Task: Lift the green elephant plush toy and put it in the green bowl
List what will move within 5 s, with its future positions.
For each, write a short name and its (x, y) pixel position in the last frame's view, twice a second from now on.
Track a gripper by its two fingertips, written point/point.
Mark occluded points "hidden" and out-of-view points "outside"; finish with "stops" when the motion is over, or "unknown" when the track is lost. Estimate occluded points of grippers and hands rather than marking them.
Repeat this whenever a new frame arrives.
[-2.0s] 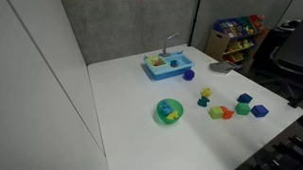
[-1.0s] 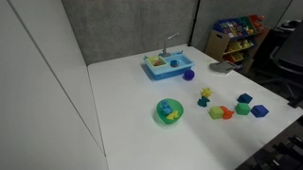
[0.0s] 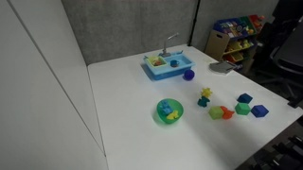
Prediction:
gripper: (275, 48)/(260, 53) (253, 61)/(240, 66) (241, 73)/(229, 78) (240, 75)/(228, 79) (238, 77)/(227, 82) (229, 81)/(219, 87) (220, 87)/(212, 93) (214, 91)/(206, 97) (209, 95)/(202, 101) (206, 97)/(202, 101) (201, 95)/(200, 96)

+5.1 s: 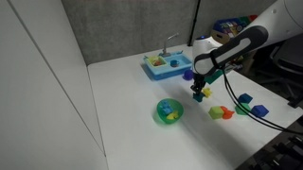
dark green elephant plush toy: (199, 96) (194, 92) (194, 90) (192, 92) (186, 94) (180, 97) (177, 104) (175, 112) stops
gripper: (199, 94)/(198, 95) (193, 89)/(192, 90) (195, 88)/(194, 89) (193, 88)/(192, 89) (186, 89)/(185, 91) (181, 94)/(180, 95) (177, 99)/(176, 101) (179, 97)/(174, 103) (184, 85)/(175, 94) (200, 72)/(187, 79) (219, 62)/(204, 66)

